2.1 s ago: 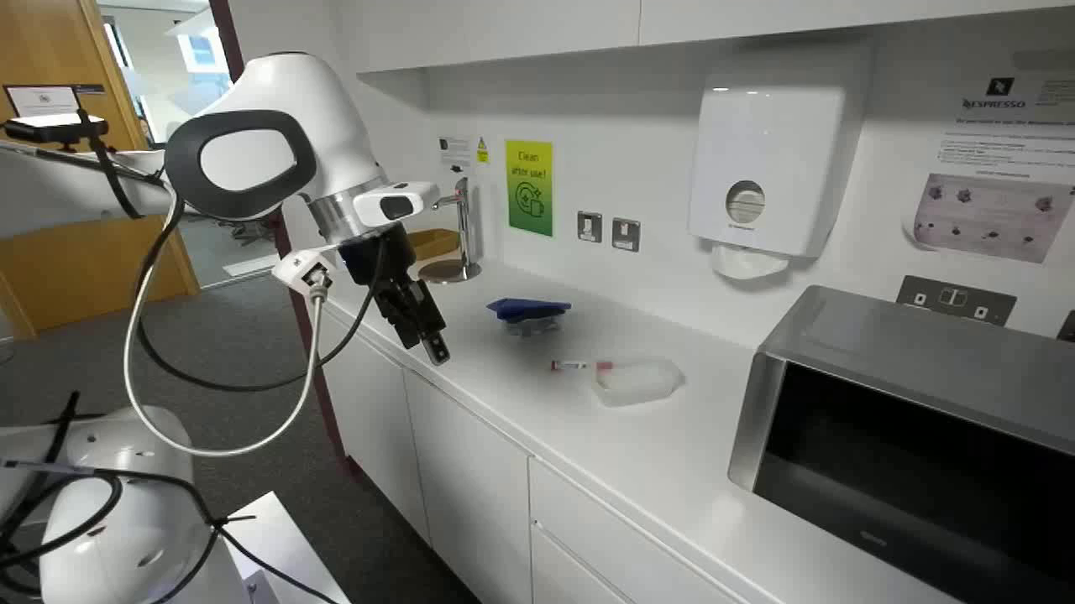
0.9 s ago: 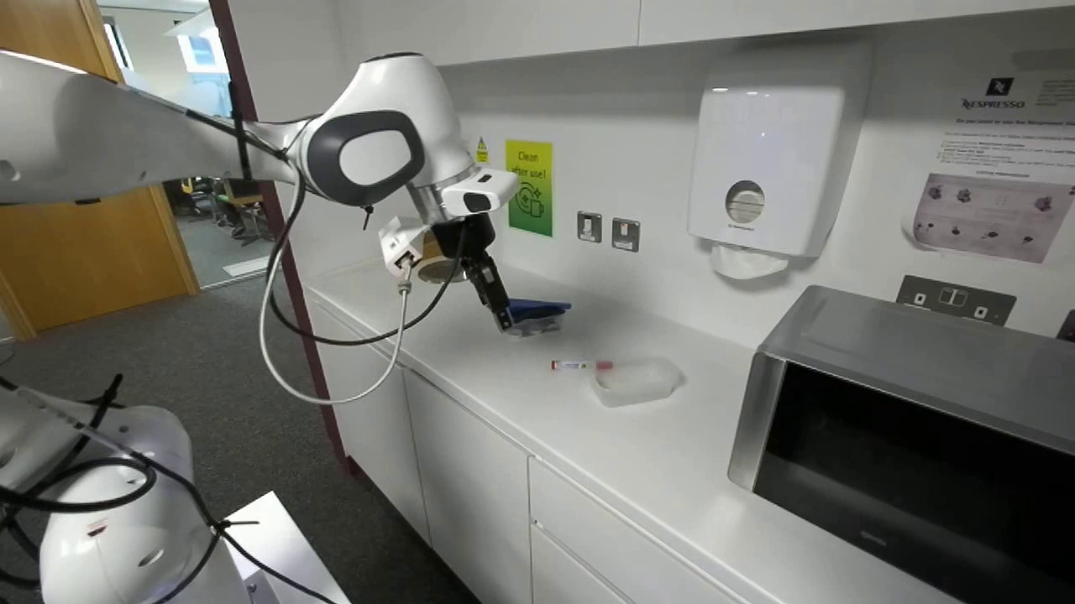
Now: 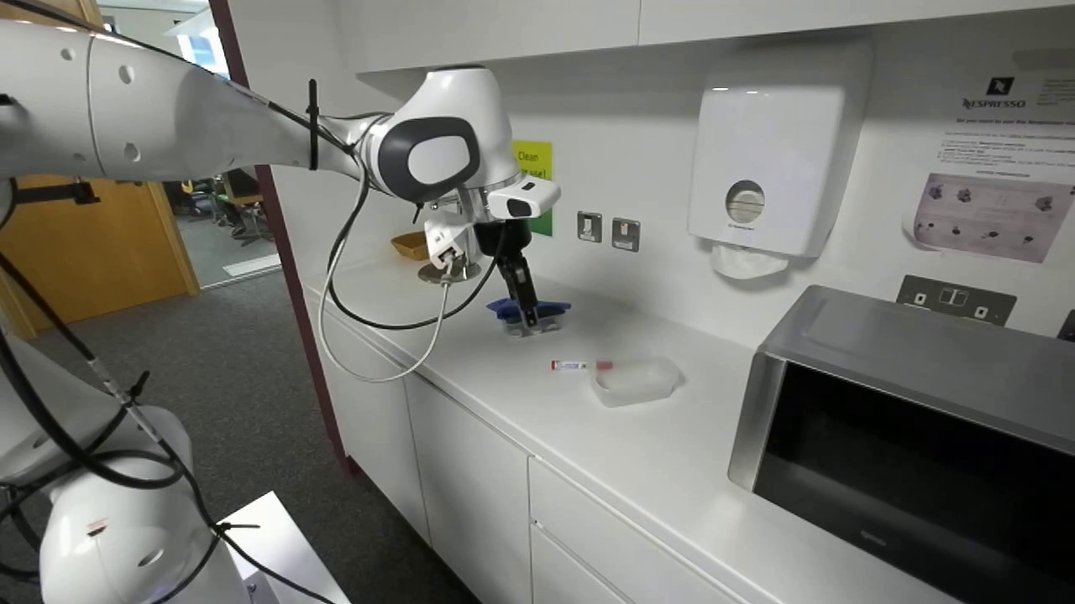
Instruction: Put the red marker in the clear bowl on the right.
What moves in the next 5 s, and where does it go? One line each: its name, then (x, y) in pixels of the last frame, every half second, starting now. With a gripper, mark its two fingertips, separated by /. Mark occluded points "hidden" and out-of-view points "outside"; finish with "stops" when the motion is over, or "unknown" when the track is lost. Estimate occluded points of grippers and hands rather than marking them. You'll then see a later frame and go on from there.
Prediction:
gripper: (535, 326)/(521, 300) (559, 318)/(552, 291) (563, 321)/(567, 296) (563, 326)/(569, 302) (559, 340)/(565, 317) (566, 352)/(570, 330) (576, 360)/(579, 338) (575, 366)/(578, 346) (578, 370)/(580, 350) (581, 373)/(582, 353) (583, 367)/(584, 359)

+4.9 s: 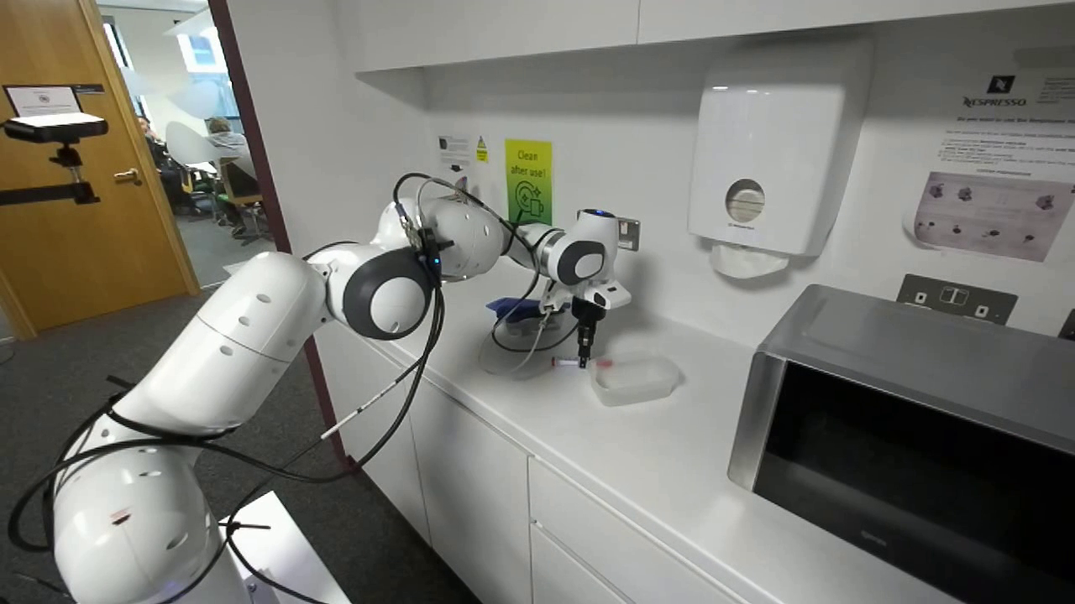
red and white marker: (581, 364) (583, 357) (581, 329) (591, 332) (620, 349) (624, 355) (625, 361) (627, 371) (627, 371) (631, 372) (636, 372)
gripper: (583, 369)/(584, 357) (583, 364)/(584, 359) (583, 335)/(583, 331) (592, 338)/(591, 334) (624, 356)/(622, 352) (637, 362)/(634, 358) (629, 367)/(625, 363) (631, 376)/(626, 372) (631, 377)/(627, 373) (637, 374)/(633, 370) (642, 377)/(638, 373)

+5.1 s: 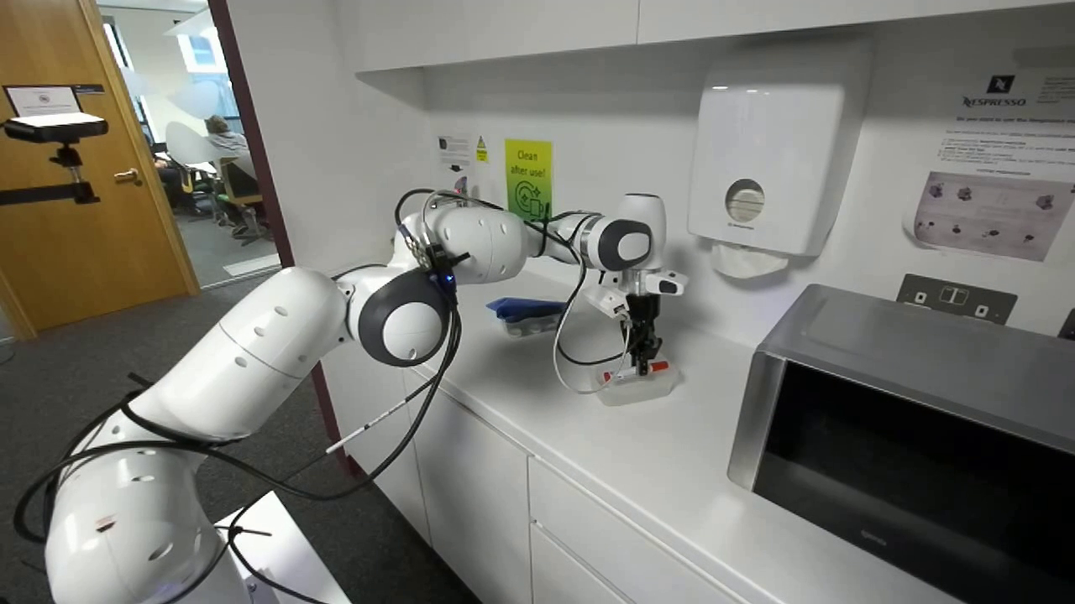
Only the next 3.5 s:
gripper: (642, 377)/(637, 373) (636, 382)/(631, 378) (635, 382)/(630, 379) (639, 385)/(626, 373) (641, 359)/(620, 343) (610, 324)/(591, 310) (580, 327)/(561, 312) (552, 336)/(534, 320)

